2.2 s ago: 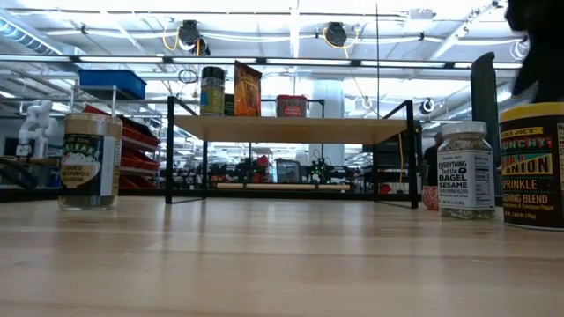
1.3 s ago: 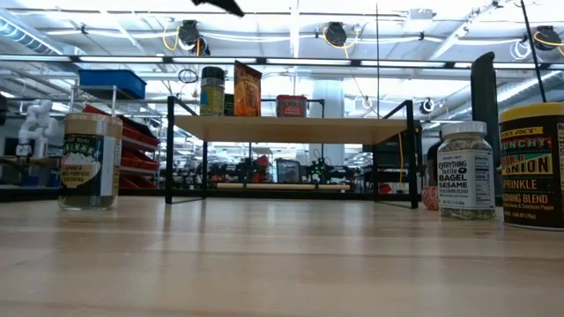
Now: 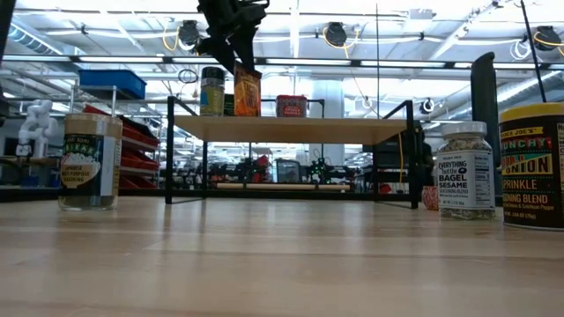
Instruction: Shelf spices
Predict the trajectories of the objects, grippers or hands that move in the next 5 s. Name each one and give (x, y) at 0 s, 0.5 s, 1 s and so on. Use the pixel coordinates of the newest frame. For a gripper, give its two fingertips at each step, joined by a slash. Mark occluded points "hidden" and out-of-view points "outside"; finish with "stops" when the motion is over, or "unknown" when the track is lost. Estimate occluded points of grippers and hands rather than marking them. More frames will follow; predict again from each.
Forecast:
orange taco seasoning packet: (248, 92) (248, 92) (249, 92) (250, 92) (251, 89) (253, 84) (260, 77) (262, 76) (263, 75) (266, 72) (296, 46)
robot's left gripper: (239, 77)/(251, 71) (244, 74)/(248, 71) (246, 73)/(246, 73) (246, 72)/(246, 72) (246, 66)/(246, 66) (248, 59)/(248, 59) (254, 52)/(254, 52) (255, 51)/(255, 51) (256, 50)/(256, 50) (258, 50)/(259, 48) (266, 23)/(274, 11)
robot's right gripper: outside outside outside outside outside (296, 9)/(299, 17) (279, 44)/(280, 56) (268, 54)/(268, 65) (268, 57)/(268, 61) (267, 56)/(267, 56) (298, 27)/(298, 27)

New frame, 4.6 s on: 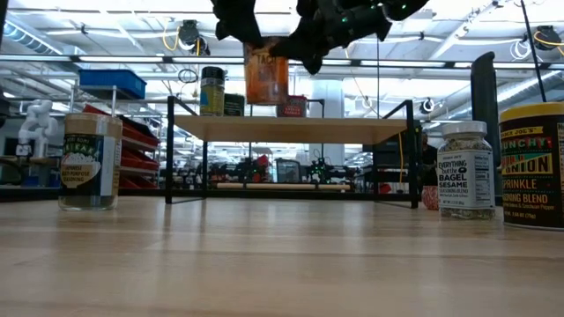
orange taco seasoning packet: (266, 71) (305, 40) (352, 0) (431, 0) (478, 11) (493, 70) (500, 131) (494, 151) (488, 165) stops
robot's left gripper: (259, 49)/(261, 46) (265, 11)/outside outside outside outside outside outside outside outside stops
robot's right gripper: (270, 52)/(270, 52) (307, 23)/(307, 23) outside outside outside (482, 44)/(482, 44) (493, 95)/(493, 95) (495, 123)/(495, 123) (493, 136)/(493, 136) (500, 139)/(500, 140) (502, 133)/(500, 140)

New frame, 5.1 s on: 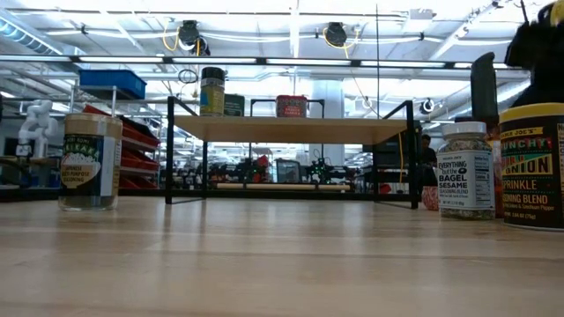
robot's left gripper: outside outside outside (226, 43)/(236, 39) (209, 36)/(217, 25) (207, 46)/(216, 34) (201, 66)/(215, 61) (205, 74)/(215, 67) (210, 82)/(219, 74) (210, 87)/(216, 82) (209, 87)/(213, 82)
robot's right gripper: (501, 123)/(498, 132) (478, 23)/(473, 40) outside outside outside outside outside (347, 2)/(349, 13) stops

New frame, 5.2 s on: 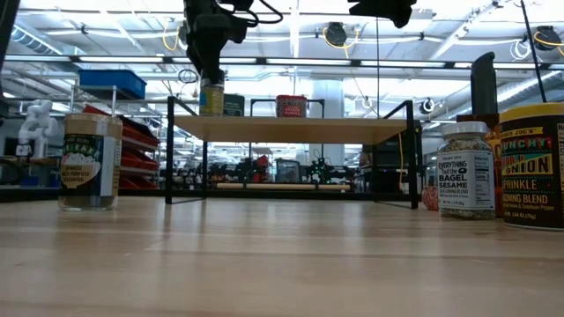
thyme jar with black lid: (211, 94) (213, 92) (215, 80) (230, 71) (249, 60) (253, 55) (254, 55) (251, 54) (242, 41) (241, 37) (239, 32)
robot's left gripper: (209, 87)/(214, 82) (208, 85)/(217, 78) (207, 70)/(221, 61) (219, 63)/(237, 52) (233, 54)/(253, 43) (239, 48)/(259, 36) (239, 48)/(259, 36) (237, 48)/(261, 34) (225, 0)/outside (229, 11)/outside (240, 25)/outside
robot's right gripper: (347, 0)/(349, 11) (331, 20)/(332, 27) (275, 50)/(281, 53) (243, 66)/(256, 71) (240, 63)/(257, 72) (240, 62)/(254, 67) (242, 64)/(250, 67) (238, 61)/(246, 66) (230, 47)/(235, 56) (227, 40)/(231, 51) (227, 37)/(229, 49)

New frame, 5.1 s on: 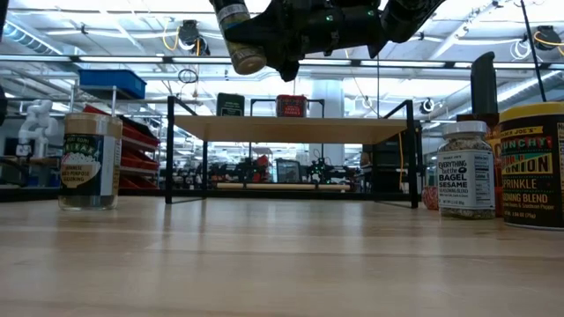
thyme jar with black lid: (239, 31) (239, 31) (239, 31) (239, 31) (239, 31) (239, 31) (239, 29) (239, 27) (238, 27) (215, 43) (178, 71)
robot's left gripper: (240, 24)/outside (238, 26)/(231, 9) (243, 22)/(236, 4) (243, 21)/(237, 5) (239, 22)/(233, 4) (240, 20)/(234, 5) (240, 20)/(234, 4) (237, 20)/(230, 2) (235, 19)/(228, 0) (215, 36)/(207, 18) (179, 58)/(169, 40)
robot's right gripper: (227, 38)/(229, 50) (227, 38)/(230, 50) (227, 38)/(229, 49) (227, 38)/(229, 50) (227, 38)/(229, 49) (227, 38)/(229, 49) (226, 30)/(229, 49) (235, 19)/(233, 41) (250, 14)/(247, 35) outside/(294, 15) outside/(338, 18)

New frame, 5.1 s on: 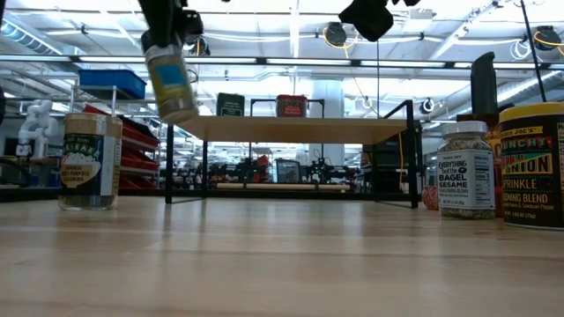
thyme jar with black lid: (170, 77) (150, 115) (151, 139) (146, 157) (142, 162) (144, 163) (146, 163) (143, 164) (138, 166) stops
robot's left gripper: (172, 66)/(162, 49) (157, 99)/(146, 91) (158, 119)/(145, 114) (155, 137)/(140, 135) (150, 140)/(135, 137) (154, 140)/(139, 138) (154, 140)/(140, 138) (153, 140)/(141, 138) (162, 134)/(145, 128) (209, 63)/(205, 56) (231, 4)/outside
robot's right gripper: outside/(341, 18) outside/(343, 16) outside/(340, 12) outside/(340, 12) outside/(340, 12) outside/(340, 12) outside/(340, 12) outside/(340, 12) outside/(340, 12) (345, 7)/(331, 29) (331, 20)/(330, 30)

